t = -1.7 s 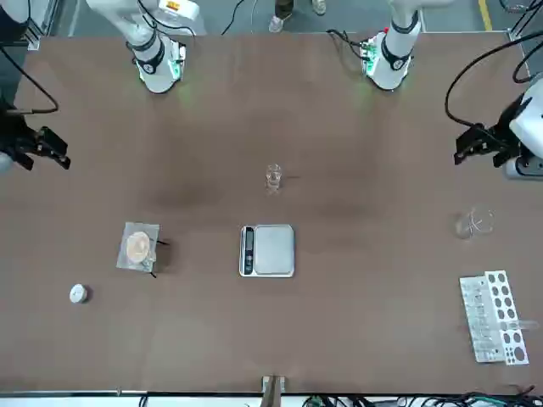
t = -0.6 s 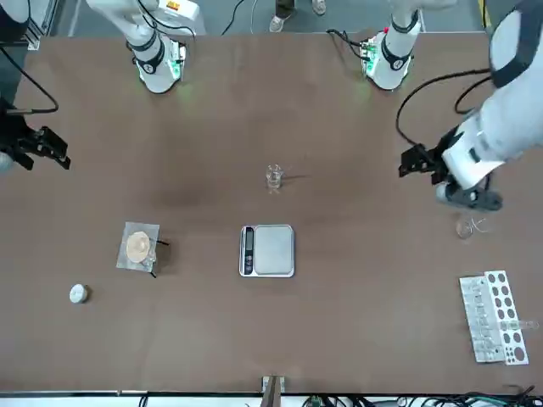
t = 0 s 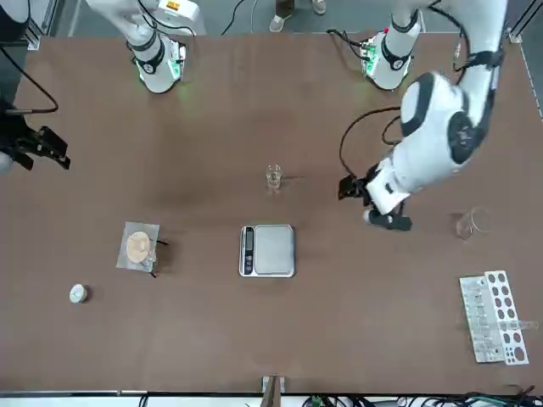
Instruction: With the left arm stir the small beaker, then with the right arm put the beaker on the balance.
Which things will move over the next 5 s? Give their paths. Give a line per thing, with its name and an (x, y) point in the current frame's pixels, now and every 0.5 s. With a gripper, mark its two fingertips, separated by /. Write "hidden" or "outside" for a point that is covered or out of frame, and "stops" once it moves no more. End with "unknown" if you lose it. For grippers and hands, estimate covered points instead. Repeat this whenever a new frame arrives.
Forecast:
right gripper: (339, 198)/(341, 191) (305, 188)/(306, 180) (281, 182)/(282, 172) (276, 179)/(277, 170) (277, 174)/(277, 166) (278, 171)/(279, 166) (278, 170)/(279, 167) (278, 170)/(279, 168) (278, 170)/(279, 167) stops

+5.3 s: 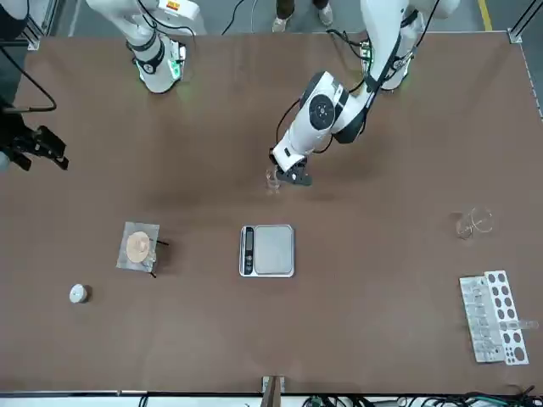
right gripper: (274, 166)/(275, 164) (273, 166)/(274, 163) (271, 165)/(273, 163) (271, 165)/(273, 163) (269, 163)/(271, 162) (267, 161)/(269, 160) (266, 161)/(269, 160) (265, 158)/(268, 157) (267, 161)/(270, 160) stops

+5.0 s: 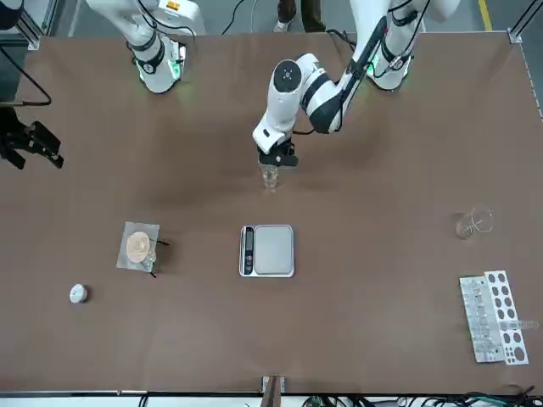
left gripper: (62, 167)/(23, 168) (62, 167)/(23, 168) (62, 167)/(23, 168) (62, 167)/(23, 168) (63, 167)/(23, 168) (64, 167)/(24, 169) (64, 167)/(24, 169) (64, 167)/(25, 169) (70, 167)/(31, 170) (79, 163)/(40, 165) (89, 159)/(50, 161)
right gripper: (268, 162)/(271, 161) (268, 162)/(270, 161) (267, 162)/(269, 161) (266, 162)/(269, 161) (267, 163)/(270, 162) (267, 162)/(270, 161) (266, 162)/(271, 161) (264, 161)/(272, 160) (264, 149)/(274, 148) (295, 162)/(304, 160) (327, 176)/(334, 172)

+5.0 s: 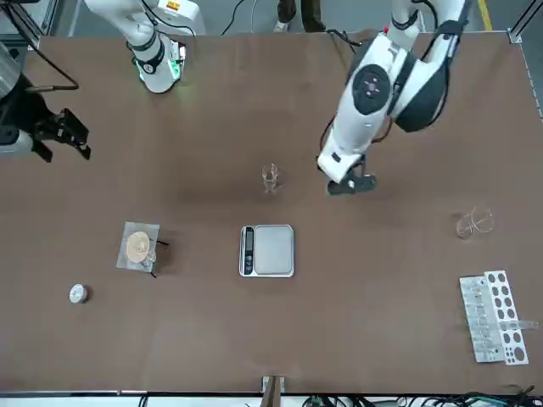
left gripper: (89, 159)/(50, 161) (116, 165)/(83, 179) (148, 180)/(122, 215) (176, 179)/(153, 213) (203, 178)/(184, 211) (221, 178)/(204, 211) (223, 181)/(208, 212) (229, 179)/(218, 210) (234, 175)/(224, 206) (242, 169)/(233, 198) (246, 163)/(239, 193)
right gripper: (327, 176)/(334, 172) (385, 192)/(391, 185) (462, 202)/(466, 193) (481, 200)/(485, 192) (501, 198)/(504, 191) (511, 200)/(512, 194) (502, 208)/(502, 202) (494, 213)/(494, 207) (487, 217)/(487, 212) (485, 219)/(485, 214) (491, 219)/(497, 215)

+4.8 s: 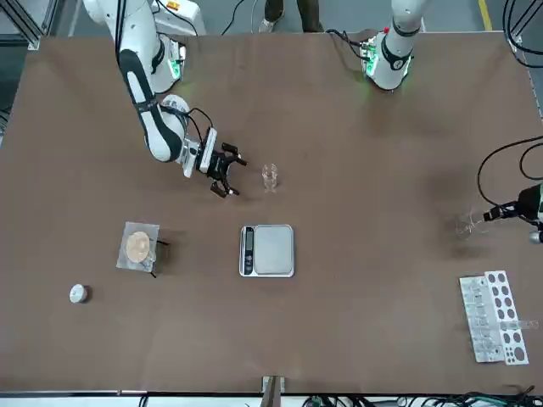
small glass beaker: (270, 176) (270, 176) (270, 176) (270, 176) (270, 176) (270, 176) (270, 176) (270, 176) (269, 176) (270, 178) (269, 188)
left gripper: (246, 164)/(238, 193) (246, 162)/(240, 192) (249, 165)/(243, 194) (256, 165)/(250, 194) (260, 161)/(256, 190) (264, 158)/(262, 187) (269, 157)/(266, 186) (272, 159)/(267, 187) (274, 164)/(270, 186) (275, 169)/(273, 187) (274, 178)/(271, 198)
right gripper: (484, 220)/(484, 215) (502, 218)/(516, 216) (508, 214)/(537, 216) (507, 201)/(541, 203) (496, 184)/(534, 183) (491, 174)/(531, 172) (481, 172)/(520, 171) (473, 172)/(512, 172) stops

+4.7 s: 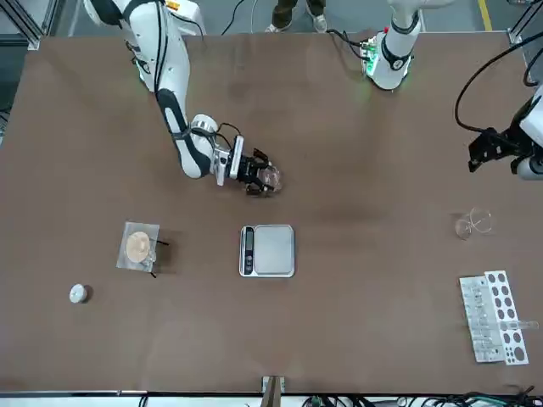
small glass beaker: (271, 180) (268, 193) (264, 207) (266, 225) (266, 236) (265, 242) (263, 246) stops
left gripper: (276, 170)/(273, 189) (273, 183)/(269, 203) (270, 197)/(265, 218) (271, 215)/(266, 237) (272, 226)/(266, 248) (272, 232)/(264, 254) (271, 237)/(261, 259) (270, 232)/(257, 263) (268, 229)/(256, 259) (260, 224)/(247, 254) (247, 215)/(232, 245)

